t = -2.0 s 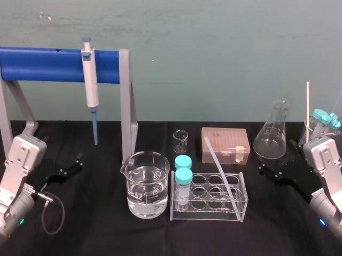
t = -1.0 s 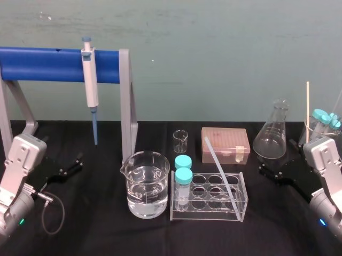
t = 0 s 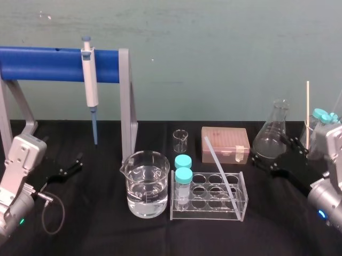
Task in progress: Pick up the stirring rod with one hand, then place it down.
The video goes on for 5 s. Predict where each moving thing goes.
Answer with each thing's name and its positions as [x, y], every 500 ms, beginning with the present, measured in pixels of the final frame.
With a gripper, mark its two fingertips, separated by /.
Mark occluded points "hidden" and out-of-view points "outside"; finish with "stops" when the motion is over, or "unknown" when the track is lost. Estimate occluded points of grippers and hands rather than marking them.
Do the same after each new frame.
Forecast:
translucent white stirring rod: [223, 178] [223, 178] [223, 178] [223, 178] [223, 178] [223, 178] [223, 177] [222, 171] [229, 160] [247, 121] [256, 102]
robot's right gripper: [251, 149]/[279, 136] [210, 151]/[234, 135] [193, 157]/[215, 140] [193, 164]/[216, 148] [195, 165]/[218, 148] [199, 161]/[213, 151] [206, 158]/[209, 155] [208, 150]/[211, 148] [220, 139]/[222, 137] [245, 96]/[248, 95] [254, 77]/[257, 76]

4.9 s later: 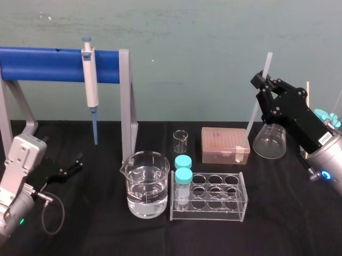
translucent white stirring rod: [256, 100] [254, 113] [252, 118] [249, 122] [246, 126] [245, 130] [243, 134] [242, 140] [240, 149] [237, 155] [234, 165]
robot's right gripper: [255, 75]/[257, 74] [251, 88]/[254, 87] [248, 95]/[250, 93] [244, 99]/[246, 97] [241, 104]/[243, 102] [241, 103]/[243, 101] [240, 104]/[242, 102] [235, 124]/[237, 122] [235, 129]/[236, 127] [232, 135]/[233, 133] [228, 146]/[230, 144]

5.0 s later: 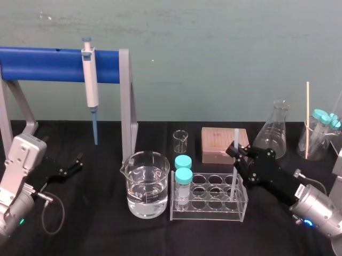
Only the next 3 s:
translucent white stirring rod: [234, 165] [234, 170] [233, 174] [232, 175] [227, 178] stops
robot's right gripper: [228, 146]/[230, 144] [228, 151]/[230, 149] [227, 155]/[228, 153] [226, 157]/[227, 155] [221, 158]/[229, 150] [217, 163]/[233, 145] [216, 160]/[237, 140]

